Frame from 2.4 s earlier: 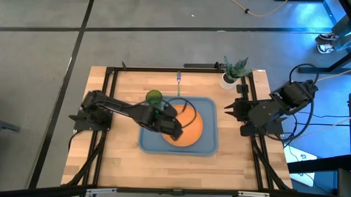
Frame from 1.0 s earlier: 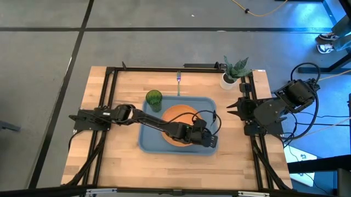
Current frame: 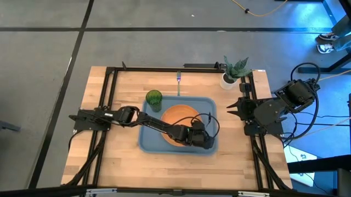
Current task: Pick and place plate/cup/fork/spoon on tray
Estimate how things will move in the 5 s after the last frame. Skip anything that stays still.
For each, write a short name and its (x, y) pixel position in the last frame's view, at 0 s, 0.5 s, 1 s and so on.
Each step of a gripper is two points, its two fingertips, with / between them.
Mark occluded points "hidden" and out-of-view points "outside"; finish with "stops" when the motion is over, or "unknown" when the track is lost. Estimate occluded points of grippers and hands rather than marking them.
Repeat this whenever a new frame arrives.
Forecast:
robot's left gripper: (205, 134)/(205, 134) (201, 132)/(201, 132) (203, 134)/(203, 134) (201, 135)/(201, 135) (200, 136)/(200, 136) (201, 137)/(202, 137) (201, 136)/(203, 137) (202, 135)/(204, 136) (204, 126)/(205, 128) (192, 123)/(194, 125) (183, 122)/(184, 124)
robot's right gripper: (228, 112)/(227, 108) (228, 112)/(227, 108) (228, 112)/(227, 108) (228, 112)/(227, 108) (228, 112)/(227, 108) (228, 112)/(227, 108) (228, 112)/(227, 108) (228, 112)/(227, 109) (233, 129)/(232, 125) (219, 131)/(218, 128) (211, 130)/(210, 128)

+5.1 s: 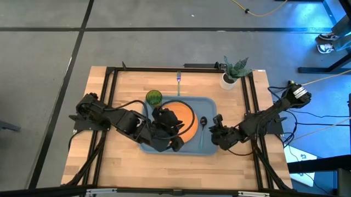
spoon with teal handle: (202, 132) (202, 132) (202, 132) (202, 132) (200, 131) (193, 129) (191, 128) stops
robot's right gripper: (210, 130)/(209, 128) (208, 123)/(208, 121) (208, 123)/(207, 121) (207, 124)/(207, 122) (207, 124)/(207, 122) (205, 122)/(204, 120) (201, 122)/(201, 120) (198, 123)/(198, 120) (198, 124)/(198, 122) (197, 124)/(197, 122) (195, 122)/(195, 120)

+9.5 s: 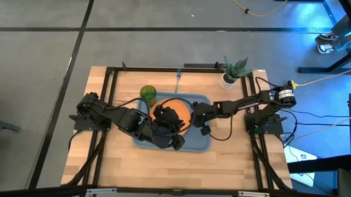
orange plate: (170, 119) (170, 119) (165, 119) stops

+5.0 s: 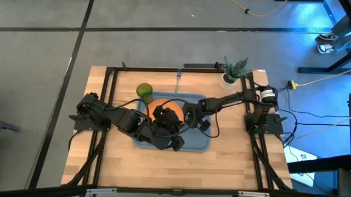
robot's left gripper: (184, 122)/(185, 125) (184, 124)/(185, 126) (183, 126)/(184, 128) (182, 129)/(183, 132) (181, 132)/(182, 135) (181, 132)/(183, 135) (180, 132)/(181, 134) (178, 126)/(179, 129) (181, 126)/(181, 128) (182, 126)/(183, 128) (180, 122)/(181, 124)

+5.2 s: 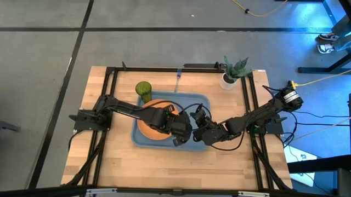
spoon with teal handle: hidden hidden hidden hidden (184, 118) (184, 118) (184, 118) (184, 117) (186, 122) stops
robot's left gripper: (180, 124)/(181, 126) (179, 123)/(180, 125) (179, 125)/(180, 125) (180, 125)/(180, 125) (179, 126)/(179, 126) (178, 129)/(178, 129) (178, 126)/(178, 126) (171, 126)/(171, 126) (177, 135)/(177, 135) stops
robot's right gripper: (191, 114)/(191, 114) (191, 114)/(191, 113) (191, 114)/(191, 113) (191, 115)/(190, 114) (194, 116)/(193, 116) (198, 118)/(197, 117) (207, 111)/(207, 110) (215, 106)/(216, 105) (215, 106)/(216, 105) stops

